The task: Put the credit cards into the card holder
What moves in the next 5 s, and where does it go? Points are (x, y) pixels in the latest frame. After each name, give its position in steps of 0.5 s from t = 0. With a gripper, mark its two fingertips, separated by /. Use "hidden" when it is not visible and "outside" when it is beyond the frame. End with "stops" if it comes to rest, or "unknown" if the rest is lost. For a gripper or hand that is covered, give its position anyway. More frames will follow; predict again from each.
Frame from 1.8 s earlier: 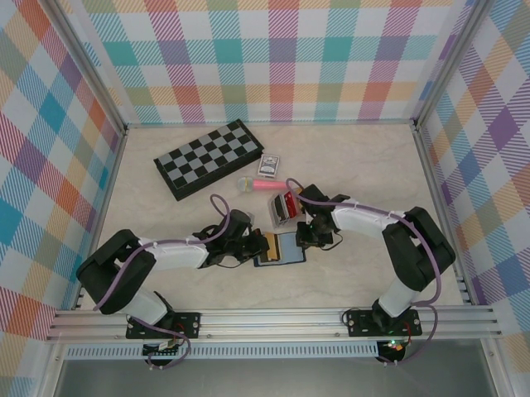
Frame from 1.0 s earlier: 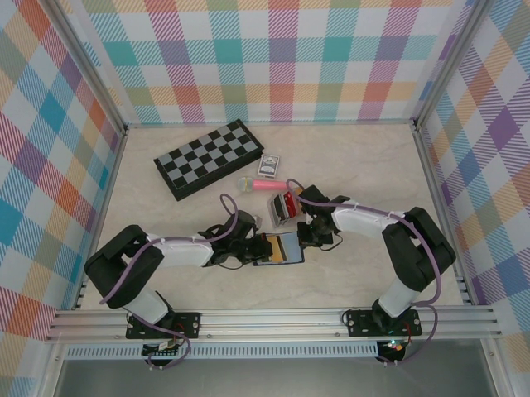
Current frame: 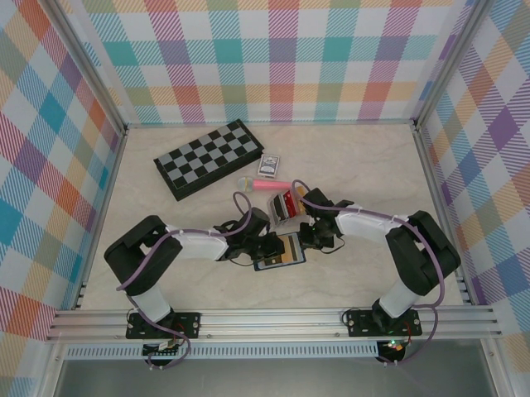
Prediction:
robot's left gripper: (282, 253)/(284, 252) (281, 253)/(290, 250) (265, 241)/(278, 237) (253, 215)/(264, 206) (266, 207)/(275, 198) (270, 200)/(274, 196) (271, 201)/(275, 198) (269, 204)/(277, 199) (246, 204)/(258, 197) (241, 213)/(253, 206) (241, 213)/(253, 206)
robot's right gripper: (303, 246)/(305, 246) (307, 248)/(310, 248) (304, 224)/(317, 226) (285, 204)/(293, 203) (283, 205)/(291, 203) (280, 208)/(289, 205) (281, 208)/(291, 205) (280, 211)/(290, 208) (273, 212)/(283, 210) (268, 210)/(279, 209) (268, 210)/(278, 209)

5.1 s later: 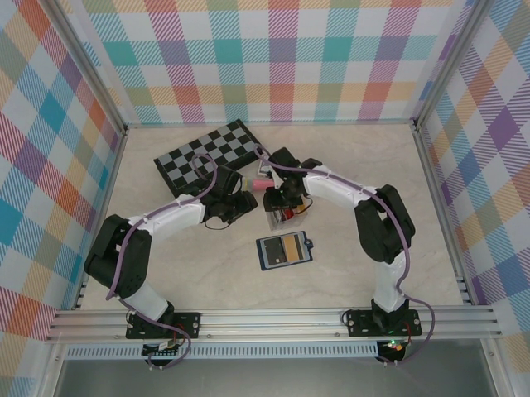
black credit card: (277, 211) (278, 209) (280, 208) (286, 202) (296, 188) (291, 184) (293, 184) (295, 191) (303, 219) (306, 239) (306, 240)
robot's left gripper: (241, 213)/(253, 206) (242, 214)/(253, 206) (242, 214)/(253, 206) (243, 212)/(255, 204) (269, 196)/(279, 186) (284, 188)/(287, 184) (286, 185)/(286, 185) (285, 186)/(286, 185) (256, 235)/(269, 228) (255, 252)/(268, 246) (258, 254)/(266, 251)
robot's right gripper: (268, 209)/(277, 208) (270, 205)/(276, 204) (277, 204)/(278, 204) (287, 195)/(287, 195) (300, 185)/(300, 185) (298, 183)/(298, 183) (300, 185)/(300, 185) (299, 184)/(299, 184) (305, 229)/(305, 229) (310, 237)/(310, 237) (310, 239)/(310, 239)

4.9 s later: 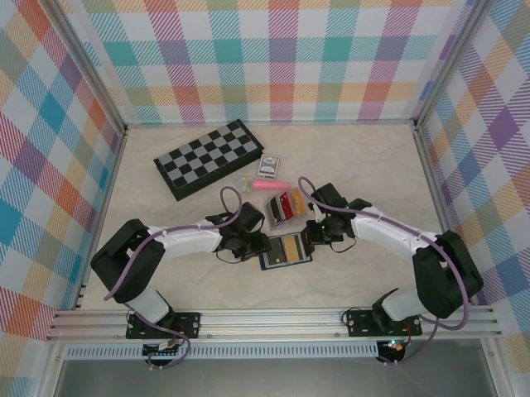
gold card with black stripe: (293, 247) (293, 246) (283, 247) (278, 250) stops
black credit card: (306, 241) (304, 239) (293, 240) (289, 239) (290, 242) (290, 245) stops
robot's right gripper: (311, 239)/(311, 239) (306, 239)/(306, 239) (298, 237)/(298, 237) (292, 241)/(292, 241) (293, 241)/(293, 241) (296, 242)/(296, 242) stops

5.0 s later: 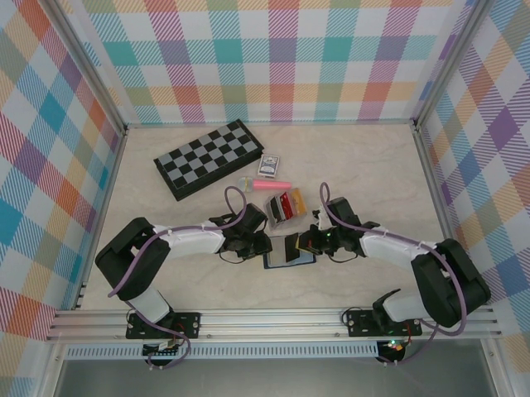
black credit card: (292, 247) (295, 247) (293, 249) (293, 248) (291, 248) (288, 247) (283, 248) stops
robot's right gripper: (297, 246)/(297, 246) (299, 246)/(299, 246) (297, 248)/(297, 248) (297, 247)/(297, 247) (295, 247)/(295, 247) (294, 247)/(294, 247) (289, 247)/(289, 248) (287, 249)/(291, 251) (290, 250)/(292, 250) (288, 250)/(289, 251) (297, 235)/(308, 238)

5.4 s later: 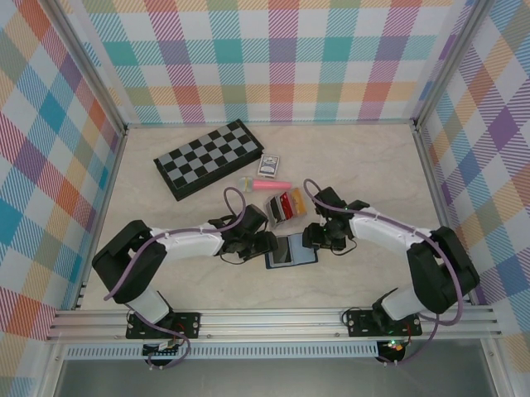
robot's left gripper: (260, 252)/(274, 247) (260, 252)/(274, 247) (261, 239)/(274, 233) (253, 224)/(266, 216) (263, 216)/(273, 210) (266, 214)/(272, 211) stops
robot's right gripper: (307, 244)/(324, 246) (306, 246)/(323, 245) (308, 219)/(324, 218) (302, 204)/(315, 202) (298, 200)/(312, 198) (297, 201)/(310, 199) (299, 200)/(311, 198) (300, 199)/(311, 197) (302, 197)/(308, 195) (303, 195)/(309, 194) (297, 201)/(309, 198)

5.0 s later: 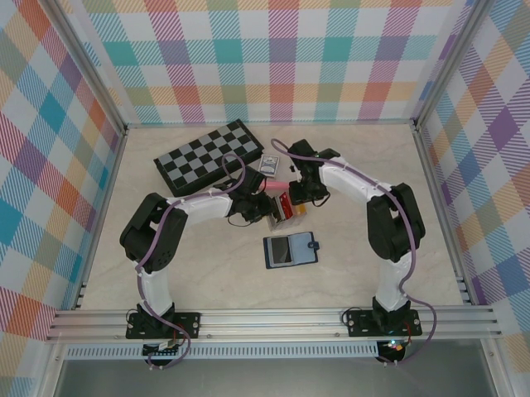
gold credit card: (298, 201) (298, 201) (300, 200) (302, 197) (303, 193) (305, 189) (302, 187) (297, 187) (295, 189) (288, 228) (287, 247)
robot's left gripper: (267, 213)/(272, 211) (267, 213)/(272, 211) (267, 213)/(272, 211) (268, 213)/(272, 211) (268, 213)/(272, 211) (263, 216)/(272, 211) (270, 200)/(282, 190) (286, 192)/(290, 188) (288, 190)/(288, 190) (282, 224)/(282, 224) (282, 249)/(282, 249)
robot's right gripper: (297, 201)/(309, 198) (299, 199)/(311, 197) (302, 197)/(310, 195) (303, 196)/(306, 195) (302, 193)/(303, 193) (300, 188)/(300, 188) (310, 184)/(310, 184) (302, 183)/(302, 183) (302, 186)/(302, 186) (308, 225)/(321, 229) (307, 241)/(320, 243)

